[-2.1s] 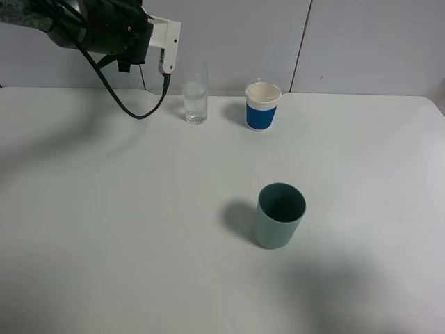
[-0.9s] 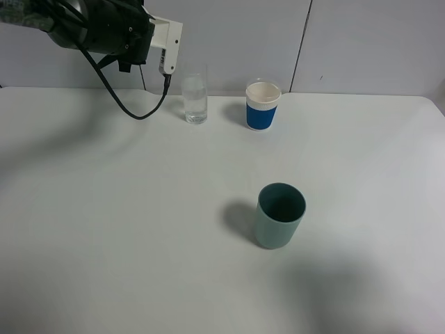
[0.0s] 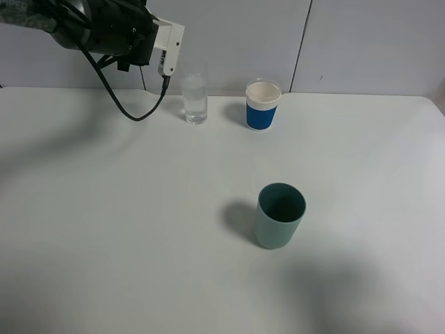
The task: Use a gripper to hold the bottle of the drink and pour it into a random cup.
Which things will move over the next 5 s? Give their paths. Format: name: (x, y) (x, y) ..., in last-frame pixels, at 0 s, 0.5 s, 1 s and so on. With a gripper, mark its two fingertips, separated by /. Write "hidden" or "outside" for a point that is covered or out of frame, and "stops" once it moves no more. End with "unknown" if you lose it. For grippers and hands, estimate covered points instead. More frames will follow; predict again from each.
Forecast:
black robot gripper: (140, 62)/(145, 26) (140, 62)/(145, 26) (142, 63)/(148, 26) (143, 63)/(150, 27) (143, 63)/(152, 27) (142, 64)/(153, 28) (142, 64)/(154, 28) (144, 64)/(156, 29) (145, 65)/(159, 29) (143, 64)/(159, 30) (156, 64)/(156, 26)

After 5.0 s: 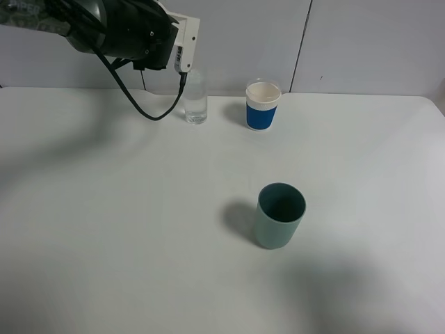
clear plastic bottle with green label: hidden (116, 16) (65, 5) (53, 21) (69, 55) (95, 84) (120, 112) (131, 129) (136, 137) (138, 140) (139, 142)
black robot gripper: (156, 64)/(156, 26) (138, 38)/(120, 7) outside (76, 4)/(38, 3) (94, 40)/(56, 38) (120, 79)/(84, 74) (142, 112)/(109, 105) (153, 129)/(121, 121) (157, 138)/(125, 131) (160, 142)/(124, 132) (164, 144)/(121, 132)

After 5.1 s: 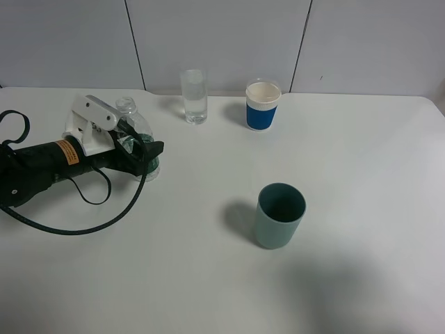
black robot gripper: (164, 144)/(121, 132) (156, 135)/(114, 124) (141, 128)/(101, 117) (111, 151)/(68, 138) (86, 127)/(35, 118) (67, 97)/(10, 89) outside outside outside outside outside

